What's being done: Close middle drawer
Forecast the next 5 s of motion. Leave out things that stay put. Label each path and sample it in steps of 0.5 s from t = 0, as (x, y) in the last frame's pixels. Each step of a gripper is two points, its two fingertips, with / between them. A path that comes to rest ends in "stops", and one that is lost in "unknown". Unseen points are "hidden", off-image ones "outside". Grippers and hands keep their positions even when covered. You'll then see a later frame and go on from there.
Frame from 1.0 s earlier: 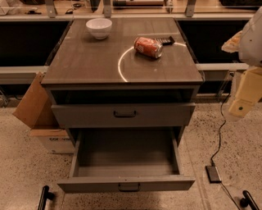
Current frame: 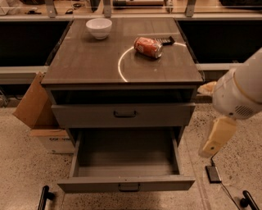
robot gripper: (199, 90)/(202, 154) (185, 113)/(191, 175) (179, 134)/(178, 191) (174, 156)/(166, 201) (169, 180)/(161, 206) (167, 199)/(161, 208) (166, 202)/(161, 208) (165, 203)/(162, 208) (163, 201)/(161, 208) (160, 196)/(160, 202) (159, 191)/(159, 196)

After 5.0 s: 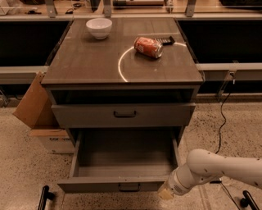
gray drawer with black handle: (126, 162) (126, 161) (127, 159) (127, 156) (127, 152) (127, 149) (126, 145) (126, 142) (126, 139) (126, 135) (126, 133)
robot gripper: (159, 191)/(159, 196) (158, 187)/(158, 191) (158, 184)/(159, 188) (159, 179)/(160, 183) (159, 173)/(159, 177) (159, 167)/(159, 170) (158, 162)/(158, 165) (158, 156)/(158, 159) (158, 151)/(158, 154) (159, 146)/(159, 150) (158, 144)/(158, 147)

